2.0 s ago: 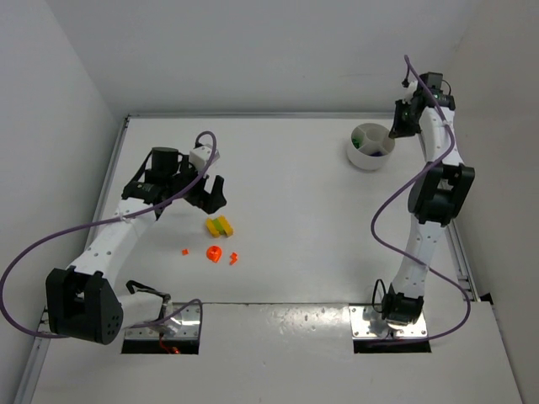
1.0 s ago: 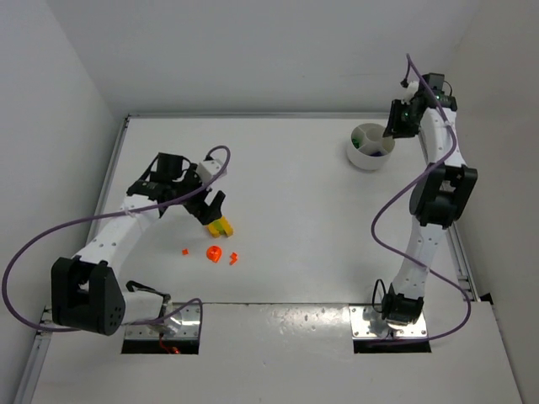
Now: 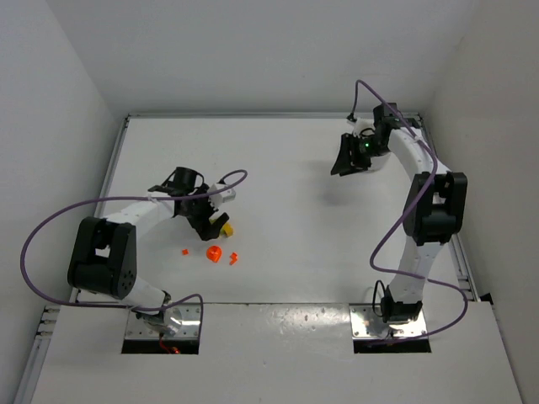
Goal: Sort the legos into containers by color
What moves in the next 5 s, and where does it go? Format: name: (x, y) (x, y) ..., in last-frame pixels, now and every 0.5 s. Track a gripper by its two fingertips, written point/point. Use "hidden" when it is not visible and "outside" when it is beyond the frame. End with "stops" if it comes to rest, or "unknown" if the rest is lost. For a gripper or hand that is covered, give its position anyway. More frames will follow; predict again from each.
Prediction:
yellow lego brick: (226, 226) (230, 229) (233, 226) (234, 222) (243, 221) (250, 223) (252, 223) (251, 224) (251, 222) (255, 213) (251, 211)
lime green lego brick: (219, 226) (225, 232) (229, 230) (230, 227) (240, 225) (246, 227) (247, 227) (247, 228) (247, 227) (251, 217) (248, 213)
yellow lego brick with black stripes: (212, 228) (219, 235) (225, 235) (227, 232) (236, 231) (242, 234) (243, 233) (244, 235) (245, 232) (248, 223) (242, 217)
robot's left gripper: (206, 216)/(218, 236) (215, 225)/(217, 241) (217, 230)/(218, 237) (218, 227)/(219, 234) (229, 226)/(229, 233) (235, 230)/(235, 236) (235, 230)/(235, 235) (235, 231)/(235, 236) (236, 232)/(236, 237) (228, 220)/(227, 234) (216, 208)/(219, 226)
robot's right gripper: (332, 173)/(339, 174) (321, 180)/(328, 181) (317, 183)/(324, 183) (283, 198)/(290, 202) (274, 217)/(281, 215) (269, 217)/(275, 210) (262, 226)/(266, 217) (256, 226)/(259, 216) (256, 226)/(257, 223) (261, 218)/(263, 214) (256, 211)/(258, 209)

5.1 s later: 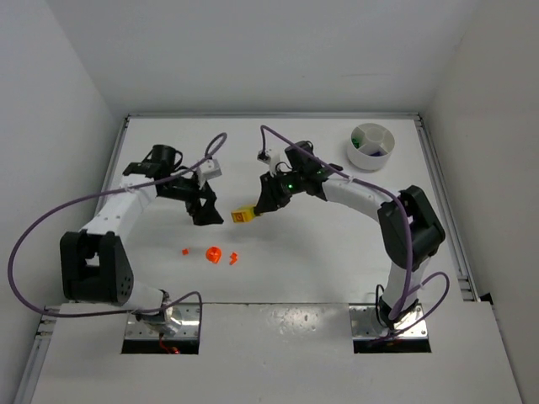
yellow lego brick: (250, 210) (253, 211) hidden hidden hidden hidden hidden (286, 189) (338, 153) (383, 124) (388, 115)
robot's left gripper: (216, 200)/(223, 221) (229, 187)/(235, 216) (247, 208)/(246, 241) (245, 202)/(247, 228) (246, 207)/(247, 228) (247, 214)/(248, 226) (247, 216)/(248, 227) (244, 219)/(246, 230) (234, 209)/(239, 219) stops
robot's right gripper: (256, 211)/(258, 208) (258, 211)/(261, 210) (256, 216)/(259, 216) (256, 215)/(259, 215) (255, 216)/(258, 216) (254, 218)/(257, 217) (256, 219)/(258, 218) (287, 193)/(291, 193) (360, 116)/(365, 116) (390, 123)/(395, 122) (390, 117)/(396, 116)

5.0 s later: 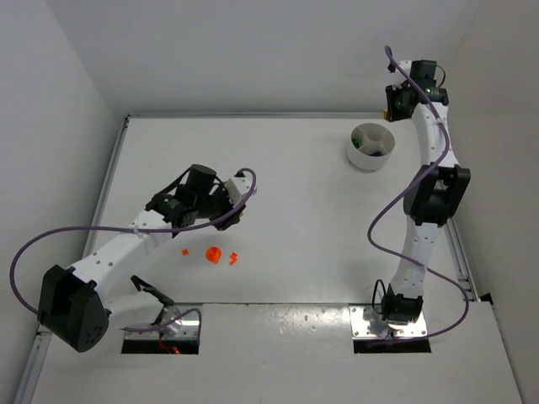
yellow lego brick: (388, 114) (382, 114) (379, 122) (378, 129) (377, 133) (377, 133) (372, 132) (364, 132) stops
lime green lego brick: (240, 214) (242, 214) (243, 214) (244, 214) (245, 215) (245, 216) (245, 216) (247, 216) (249, 216) (252, 216) (253, 219)
robot's left gripper: (234, 211)/(239, 220) (235, 211)/(240, 220) (236, 211)/(241, 219) (237, 212)/(242, 220) (238, 213)/(243, 222) (239, 214)/(244, 222) (240, 214)/(244, 223) (241, 215)/(245, 223) (249, 214)/(252, 221) (254, 216)/(256, 223) (256, 220)/(257, 226)
robot's right gripper: (390, 117)/(396, 116) (384, 117)/(389, 115) (383, 123)/(388, 121) (382, 132)/(386, 129) (380, 136)/(384, 133) (381, 134)/(385, 131) (376, 132)/(382, 128) (371, 127)/(379, 122) (306, 179)/(310, 176) (269, 205)/(272, 201) (254, 212)/(256, 206)

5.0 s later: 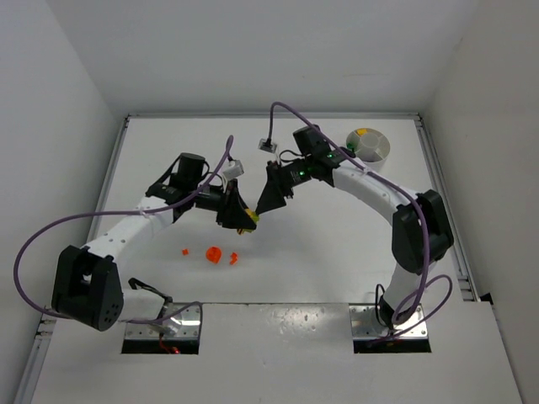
lime green lego brick: (253, 219) (253, 219) (252, 220) (252, 222) (253, 225) (253, 225) (252, 227) (252, 226) (251, 227) (256, 223) (296, 192)
yellow lego brick with black stripes: (247, 221) (247, 221) (245, 221) (245, 222) (247, 224) (246, 225) (245, 227) (246, 226) (245, 225) (240, 219) (223, 185)
robot's left gripper: (256, 220)/(257, 226) (256, 220)/(256, 226) (255, 222)/(255, 228) (246, 220)/(248, 233) (242, 219)/(243, 231) (242, 222)/(243, 231) (246, 224)/(246, 232) (245, 225)/(245, 230) (245, 225)/(245, 230) (239, 217)/(239, 222) (216, 171)/(220, 177)
robot's right gripper: (256, 211)/(257, 205) (253, 222)/(254, 215) (254, 222)/(254, 218) (256, 222)/(256, 218) (258, 224)/(258, 220) (258, 225)/(258, 220) (256, 227)/(256, 223) (255, 235)/(256, 228) (251, 229)/(252, 225) (256, 229)/(256, 225) (286, 209)/(290, 204)

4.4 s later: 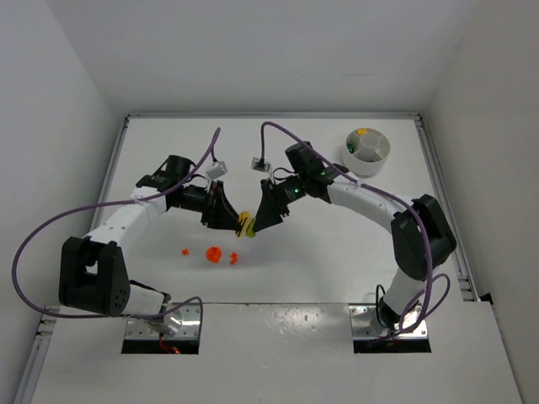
lime green lego brick: (251, 227) (291, 197) (330, 167) (363, 166) (387, 156) (394, 139) (391, 142) (384, 146) (381, 151) (381, 152) hidden
yellow lego brick with black stripes: (243, 224) (226, 189) (209, 155) (209, 146) (213, 153) (215, 154) (214, 149) (216, 144) (231, 148) (261, 157) (271, 160)
robot's left gripper: (242, 222)/(242, 227) (219, 175)/(223, 181) (204, 158)/(212, 165) (202, 151)/(210, 156) (206, 155)/(214, 160) (206, 157)/(214, 161) (206, 152)/(214, 155) (208, 147)/(216, 150) (218, 147)/(224, 151) (262, 158)/(266, 164) (266, 160)/(271, 167)
robot's right gripper: (253, 228)/(253, 224) (281, 214)/(284, 209) (331, 165)/(338, 161) (364, 162)/(372, 159) (384, 160)/(391, 158) (393, 136)/(401, 135) (390, 141)/(397, 140) (381, 140)/(390, 139) (373, 137)/(382, 135) (303, 128)/(307, 126) (290, 145)/(293, 148)

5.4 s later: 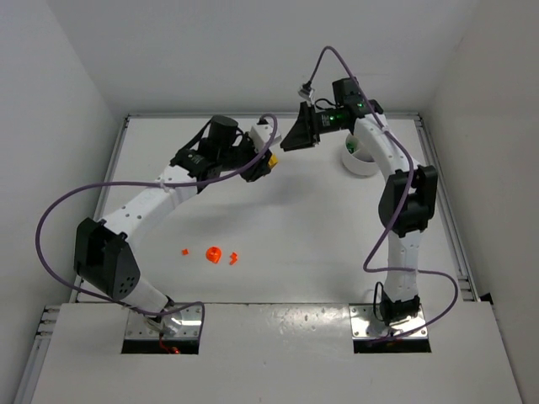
yellow lego brick with black stripes: (272, 162) (272, 162) (272, 164) (276, 163) (301, 150) (345, 127) (370, 120) (376, 124) (377, 126) (376, 128) (372, 131)
robot's left gripper: (266, 162)/(271, 170) (264, 163)/(270, 171) (266, 164)/(271, 171) (263, 159)/(275, 177) (240, 147)/(261, 163) (235, 146)/(258, 160) (231, 146)/(253, 158) stops
robot's right gripper: (281, 146)/(283, 149) (273, 155)/(276, 158) (269, 161)/(272, 164) (270, 164)/(271, 165) (310, 144)/(314, 144) (362, 108)/(366, 109) (377, 114)/(380, 117) (381, 120)/(383, 124) (382, 120)/(384, 125) (381, 124)/(382, 128) (376, 125)/(380, 133)

